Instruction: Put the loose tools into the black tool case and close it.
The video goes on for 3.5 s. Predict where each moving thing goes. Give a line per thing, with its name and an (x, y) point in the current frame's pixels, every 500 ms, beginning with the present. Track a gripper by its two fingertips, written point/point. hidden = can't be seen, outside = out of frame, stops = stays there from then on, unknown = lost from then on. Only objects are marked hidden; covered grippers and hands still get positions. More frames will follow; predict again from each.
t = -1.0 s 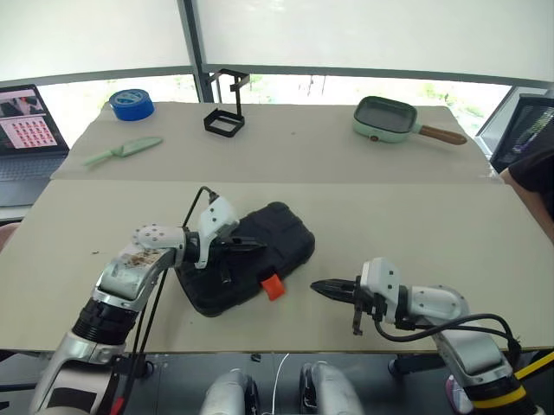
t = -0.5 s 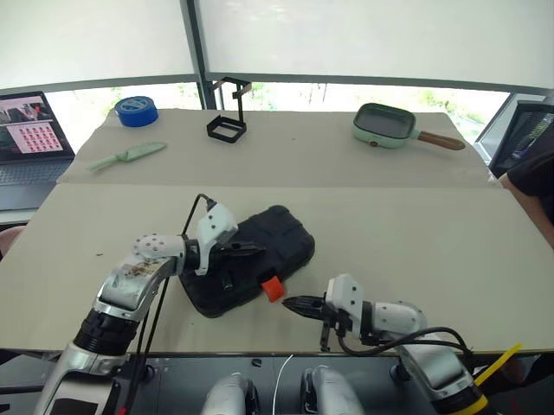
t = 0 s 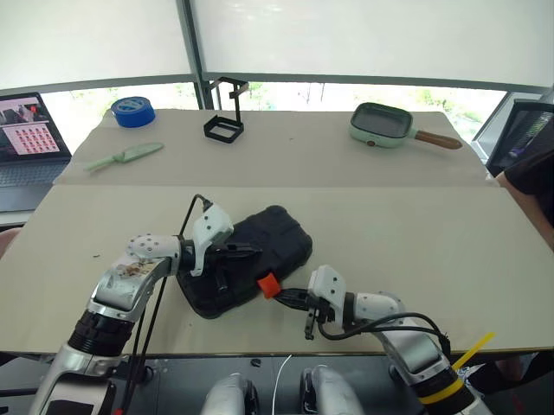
left gripper: (262, 251)/(259, 248) (258, 253)/(255, 251) (253, 256)/(250, 253) (253, 256)/(249, 253) (251, 253)/(248, 251) (254, 256)/(250, 253) (250, 256)/(246, 253) (248, 251)/(245, 248)
right gripper: (273, 297)/(274, 294) (275, 297)/(276, 293) (271, 293)/(273, 289) (271, 291)/(273, 289) (263, 287)/(265, 284) (265, 287)/(267, 284) (255, 293)/(257, 289) (253, 295)/(254, 290)

